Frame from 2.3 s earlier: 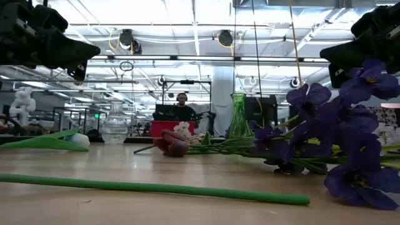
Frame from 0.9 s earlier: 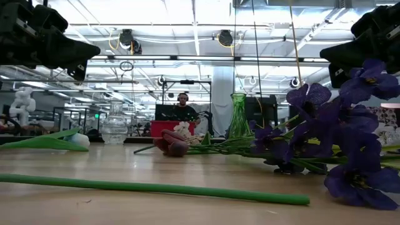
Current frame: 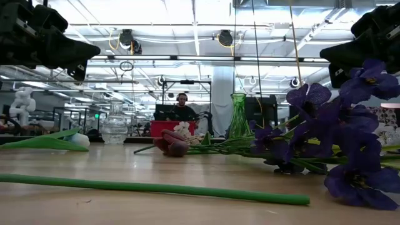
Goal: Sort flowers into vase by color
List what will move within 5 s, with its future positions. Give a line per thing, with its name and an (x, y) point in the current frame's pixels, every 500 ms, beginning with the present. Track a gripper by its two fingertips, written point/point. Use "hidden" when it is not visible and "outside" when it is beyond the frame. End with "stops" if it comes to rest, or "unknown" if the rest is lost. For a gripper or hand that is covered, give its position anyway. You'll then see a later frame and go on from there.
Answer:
white flower bunch: (391, 137) (391, 137) (391, 137) (391, 137) (391, 137) (391, 137) (372, 119) (325, 65) (291, 34) (264, 12) (259, 11)
robot's right gripper: (321, 54)/(321, 54) (298, 42)/(298, 42) (328, 52)/(328, 52) (379, 66)/(391, 68) outside outside outside (321, 63)/(321, 63) (288, 37)/(288, 37) (260, 8)/(260, 8) (260, 14)/(260, 14)

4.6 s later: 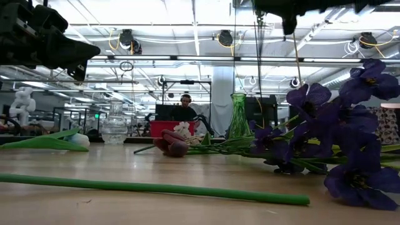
white flower bunch: (259, 7) (259, 12) (258, 16) (258, 19) (259, 19) (258, 24) (252, 37) (241, 57) (239, 62) (238, 66) (238, 66)
robot's right gripper: (256, 6)/(256, 6) (259, 14)/(259, 14) (253, 21)/(253, 21) (255, 19)/(255, 19) (254, 23)/(254, 23) (255, 21)/(256, 22) (246, 35)/(246, 36) (237, 56)/(237, 57) (235, 67)/(236, 72) (263, 50)/(263, 60) (325, 81)/(326, 82)

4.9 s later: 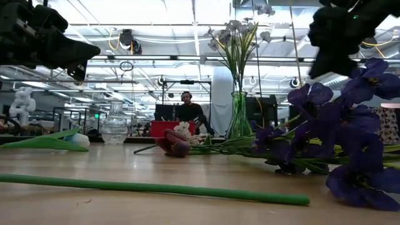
robot's left gripper: (98, 52)/(97, 51) (98, 51)/(97, 50) (99, 56)/(98, 54) (105, 57)/(105, 57) (60, 96)/(60, 96) (34, 122)/(36, 122) (39, 141)/(43, 141) (46, 153)/(47, 153) (147, 72)/(147, 71) outside outside
robot's right gripper: (310, 76)/(311, 78) (362, 98)/(362, 98) (332, 103)/(332, 103) (325, 110)/(325, 110) (352, 110)/(352, 110) (383, 98)/(383, 98) (383, 89)/(383, 89) (377, 89)/(377, 89) (370, 89)/(370, 89) (356, 85)/(356, 85) (356, 85)/(356, 85)

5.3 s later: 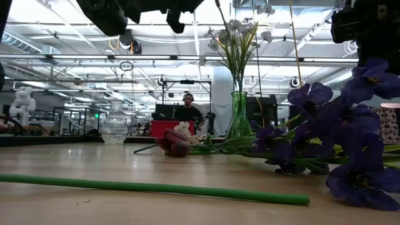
white flower bunch: (238, 66) (238, 66) (234, 66) (224, 67) (223, 67) (223, 67) (222, 67) (222, 67) (214, 66) (207, 64) (207, 64)
white tulip: (217, 2) (226, 19) (235, 35) (236, 43) (240, 45) (248, 51) (245, 57) (242, 64) (240, 67) (237, 69) (238, 64)
small purple flower sprig: (275, 136) (275, 136) (275, 136) (275, 136) (275, 136) (275, 136) (275, 136) (275, 136) (277, 137) (278, 137) (290, 109)
green glass vase: (239, 119) (239, 119) (236, 119) (229, 119) (229, 119) (229, 119) (229, 119) (228, 119) (222, 119) (215, 119) (217, 119)
large purple flower bunch: (319, 137) (319, 137) (319, 137) (319, 137) (319, 137) (319, 137) (319, 137) (319, 137) (324, 138) (329, 138) (330, 138)
pink tulip: (191, 146) (191, 146) (191, 146) (191, 146) (191, 146) (191, 146) (191, 146) (191, 146) (185, 146) (180, 146) (179, 146)
robot's left gripper: outside (224, 11)/(225, 10) (236, 32)/(237, 31) (233, 41)/(238, 36) (224, 31)/(231, 25) (197, 44)/(202, 38) (188, 45)/(193, 39) (177, 52)/(182, 47) stops
robot's right gripper: (356, 85)/(356, 85) (356, 85)/(356, 85) (352, 84)/(352, 84) (351, 83)/(351, 83) (349, 83)/(349, 83) (321, 88)/(321, 88) (294, 96)/(300, 100) (284, 120)/(291, 124) (281, 136)/(288, 137) (289, 142)/(290, 142) (305, 111)/(305, 111)

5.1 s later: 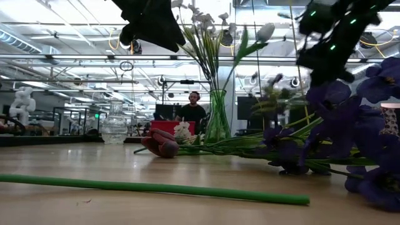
small purple flower sprig: (292, 102) (316, 35) hidden hidden hidden hidden hidden hidden hidden (131, 8) (127, 37)
robot's left gripper: (178, 50)/(184, 44) (202, 19)/(208, 9) outside outside outside outside outside outside outside (138, 29)/(138, 29) (130, 59)/(131, 59)
robot's right gripper: (310, 102)/(310, 102) (320, 41)/(320, 42) outside outside outside outside outside outside outside outside/(311, 3) (326, 35)/(329, 39)

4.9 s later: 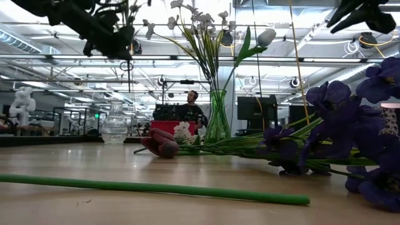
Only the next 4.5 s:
small purple flower sprig: (127, 35) (123, 43) (122, 51) (120, 65) (120, 76) (119, 83) (118, 84) stops
robot's left gripper: (131, 58)/(131, 58) (126, 64)/(126, 64) (121, 70)/(122, 70) (118, 92)/(118, 92) (117, 97)/(121, 96) (111, 97)/(118, 96) (106, 83)/(113, 81) (115, 75)/(120, 72) (123, 70)/(125, 68) (138, 72)/(140, 70)
robot's right gripper: (327, 29)/(330, 33) (325, 47)/(329, 50) (325, 48)/(329, 51) (319, 51)/(323, 54) (318, 52)/(322, 55) (317, 55)/(320, 58) (321, 58)/(325, 60) (322, 59)/(326, 61) (322, 59)/(326, 61) (325, 60)/(329, 62)

